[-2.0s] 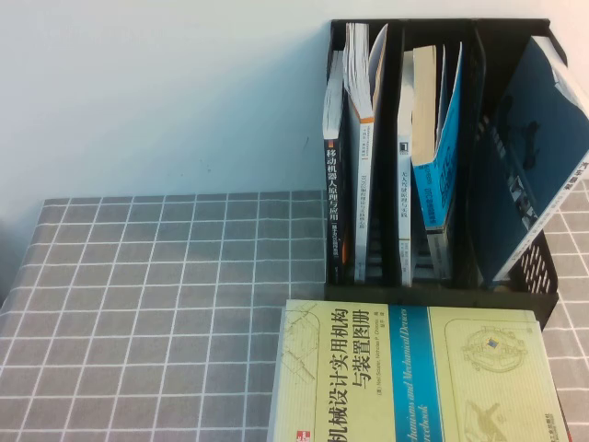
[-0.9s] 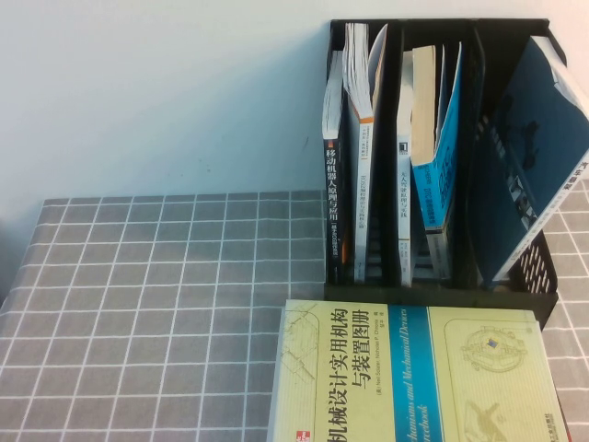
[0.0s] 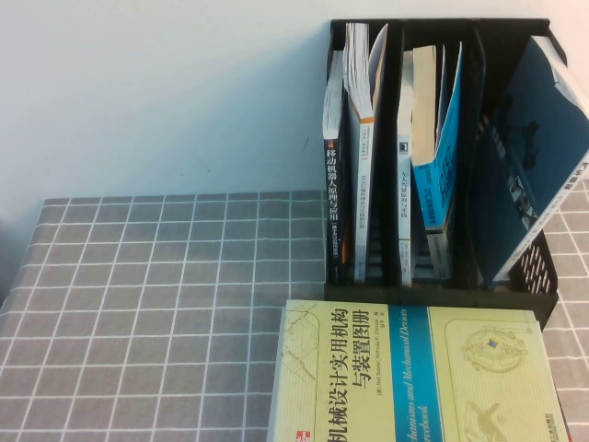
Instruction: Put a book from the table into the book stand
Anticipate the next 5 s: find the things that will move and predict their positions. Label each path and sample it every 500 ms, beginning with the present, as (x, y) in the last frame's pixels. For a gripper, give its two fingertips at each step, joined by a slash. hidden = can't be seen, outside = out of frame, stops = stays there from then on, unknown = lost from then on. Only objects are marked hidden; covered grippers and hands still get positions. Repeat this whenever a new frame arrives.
yellow-green hardcover book with blue spine: (414, 391) (414, 391) (414, 391) (414, 391) (414, 391) (414, 391) (414, 391) (394, 390) (369, 387) (364, 387) (356, 382)
left gripper: outside outside (15, 324)/(9, 335) (121, 301)/(113, 309) (162, 289)/(154, 296) (169, 293)/(161, 301) (171, 295)/(163, 302) (194, 291)/(181, 312) (223, 286)/(203, 324) (214, 304)/(190, 338) (217, 338)/(193, 374)
right gripper: outside outside outside (581, 367)/(583, 379) (559, 375)/(561, 389) (550, 371)/(553, 385) (549, 374)/(554, 390) (529, 375)/(533, 392) (504, 375)/(508, 391) (499, 375)/(502, 390) (491, 370)/(494, 385)

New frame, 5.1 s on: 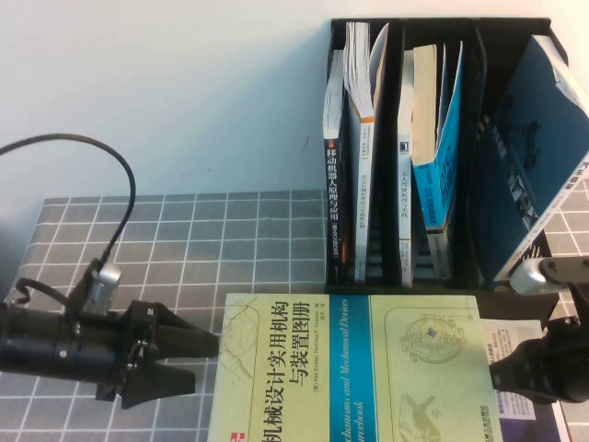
yellow-green hardcover book with blue spine: (353, 380) (353, 383) (352, 386) (341, 387) (331, 388) (317, 386) (307, 383) (304, 381) (293, 354) (322, 285) (428, 138)
left gripper: (218, 345)/(195, 382) (227, 344)/(208, 381) (251, 355)/(229, 389) (258, 355)/(235, 390) (261, 360)/(244, 388) (251, 359)/(238, 379) (237, 353)/(225, 372) (229, 354)/(219, 369) (214, 308)/(205, 321) (255, 224)/(245, 238) (381, 48)/(370, 64)
right gripper: (490, 368)/(492, 384) (488, 366)/(491, 381) (486, 371)/(489, 387) (474, 370)/(478, 387) (464, 369)/(468, 386) (459, 371)/(462, 386) (457, 373)/(459, 387) (459, 374)/(461, 388) (482, 284)/(486, 297) outside outside

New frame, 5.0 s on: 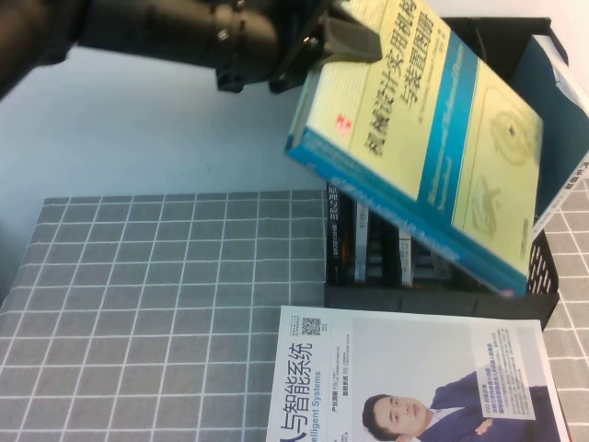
yellow-green hardcover book with blue spine: (428, 138) (454, 148) (454, 143) (447, 142) (440, 142) (455, 131) (485, 110) (491, 136) (506, 151) (523, 154) (525, 154)
left gripper: (381, 48)/(370, 64) (436, 45)/(421, 58) (446, 33)/(429, 45) (446, 29)/(429, 40) (448, 27)/(429, 36) (471, 39)/(449, 44) (508, 60)/(482, 60) (513, 85)/(487, 85) (521, 64)/(469, 64) (520, 14)/(451, 14) outside
right gripper: outside outside outside outside outside outside outside outside outside (571, 94)/(573, 112) (564, 81)/(562, 98)

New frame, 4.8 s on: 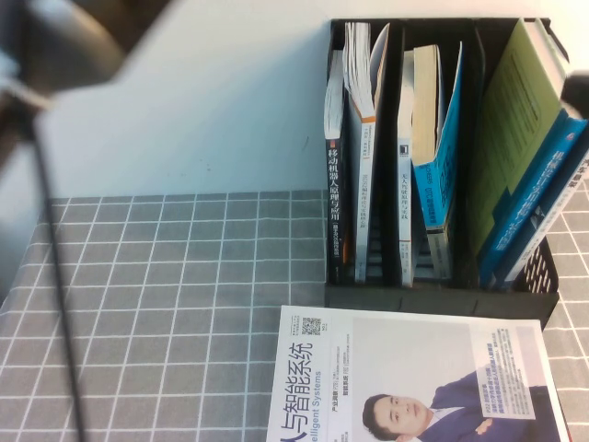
left gripper: outside outside outside outside (396, 89)/(401, 219) (338, 97)/(344, 224) (101, 273)/(114, 385) outside outside outside outside

